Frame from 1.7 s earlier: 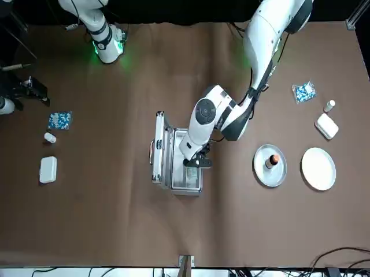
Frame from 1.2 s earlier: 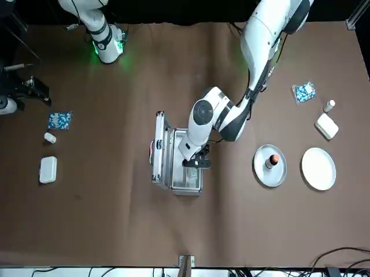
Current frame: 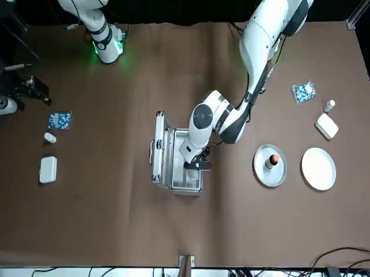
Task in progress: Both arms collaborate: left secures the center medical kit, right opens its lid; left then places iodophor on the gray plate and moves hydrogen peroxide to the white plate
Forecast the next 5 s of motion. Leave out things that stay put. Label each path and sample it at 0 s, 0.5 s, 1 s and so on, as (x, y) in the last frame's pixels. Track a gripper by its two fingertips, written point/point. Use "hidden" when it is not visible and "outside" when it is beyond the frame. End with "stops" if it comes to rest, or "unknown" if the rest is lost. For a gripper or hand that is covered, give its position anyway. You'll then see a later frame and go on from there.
white bottle with green label: (193, 168) (193, 169) (193, 169) (197, 168) (210, 166) (229, 160) (257, 154) (293, 157) (315, 157) (324, 154) (327, 152)
left gripper: (50, 104)/(24, 110) (51, 104)/(24, 109) (52, 104)/(26, 109) (57, 103)/(31, 108) (58, 104)/(32, 109) (56, 105)/(30, 109) (56, 104)/(30, 108) (57, 103)/(31, 108) stops
right gripper: (188, 162)/(198, 162) (190, 162)/(197, 163) (190, 162)/(197, 163) (193, 160)/(200, 160) (205, 157)/(213, 156) (225, 148)/(231, 154) (256, 142)/(258, 151) (291, 143)/(291, 153) (315, 145)/(315, 155) (325, 143)/(326, 153) (330, 142)/(332, 153)

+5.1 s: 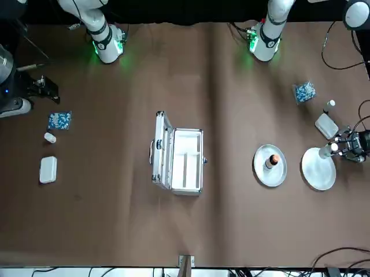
white bottle with green label: (327, 151) (326, 157) (326, 163) (323, 166) (321, 167) (321, 167) (321, 167) (321, 167) hidden hidden (321, 167)
left gripper: (59, 103)/(33, 107) (58, 105)/(32, 110) (58, 106)/(32, 110) (58, 106)/(32, 111) (58, 106)/(32, 111) (58, 108)/(32, 112) (57, 109)/(31, 113) (52, 110)/(25, 114) (39, 110)/(11, 114) (41, 110)/(14, 114) (43, 110)/(15, 114)
right gripper: (331, 143)/(333, 153) (328, 151)/(331, 160) (327, 157)/(331, 166) (325, 160)/(329, 169) (325, 155)/(334, 172) (331, 151)/(340, 172) (333, 147)/(339, 171) (306, 146)/(300, 167) (287, 143)/(272, 160) (294, 142)/(278, 158) (301, 140)/(288, 151)

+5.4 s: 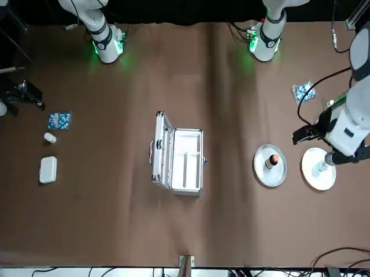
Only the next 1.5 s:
right gripper: (304, 132)/(294, 141) (315, 117)/(305, 126) (316, 111)/(307, 120) (316, 113)/(307, 121)

